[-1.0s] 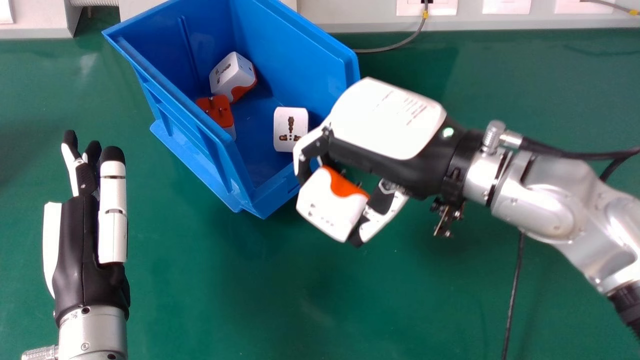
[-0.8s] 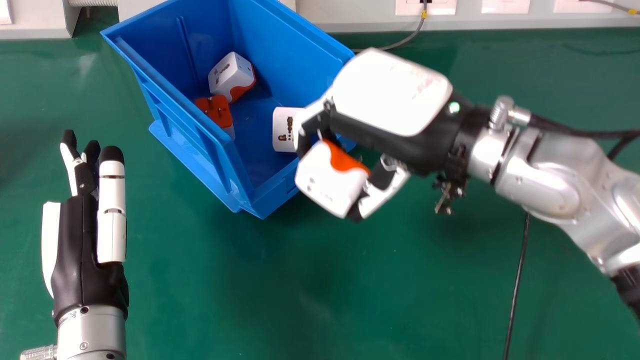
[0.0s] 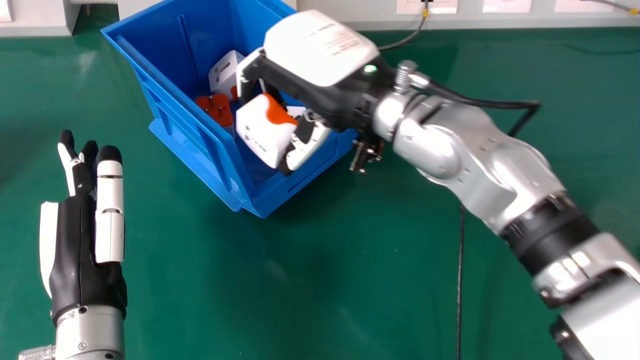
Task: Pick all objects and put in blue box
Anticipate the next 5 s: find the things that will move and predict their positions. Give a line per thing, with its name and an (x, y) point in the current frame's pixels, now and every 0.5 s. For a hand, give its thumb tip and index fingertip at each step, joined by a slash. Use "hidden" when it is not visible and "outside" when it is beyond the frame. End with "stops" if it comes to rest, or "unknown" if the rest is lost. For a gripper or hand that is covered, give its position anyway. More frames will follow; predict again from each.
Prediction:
white and orange cube adapter: (267, 129) (257, 118) (247, 106) (238, 99) (231, 95) (231, 102) (238, 116) (245, 130) stops
orange-faced plug adapter: (215, 118) (215, 117) (214, 115) (214, 115) (214, 115) (211, 113) (207, 109) stops
right robot hand: (285, 168)/(245, 104) (276, 156)/(236, 94) (267, 143)/(228, 83) (261, 134)/(220, 75) (256, 128)/(213, 71) (251, 124)/(202, 58) (250, 118)/(189, 37) (249, 112)/(176, 16) (246, 100)/(182, 6) (266, 116)/(242, 0) (315, 150)/(337, 29)

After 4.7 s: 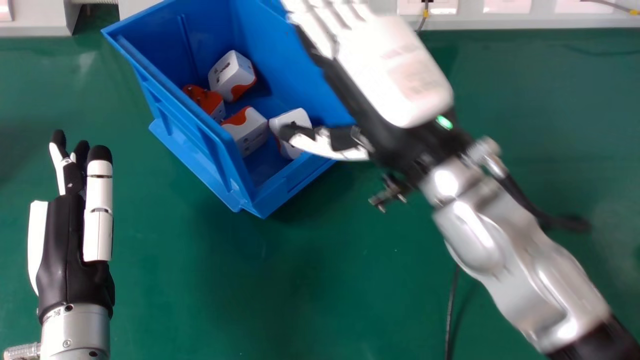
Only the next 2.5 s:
left robot hand: (100, 150)/(83, 144) (99, 151)/(83, 145) (101, 160)/(84, 152) (104, 173)/(86, 163) (107, 184)/(89, 172) (110, 192)/(91, 179)
right robot hand: (282, 132)/(280, 0) (338, 163)/(374, 49) (398, 167)/(433, 91) (443, 159)/(458, 115) (462, 157)/(468, 116) (477, 155)/(476, 117)

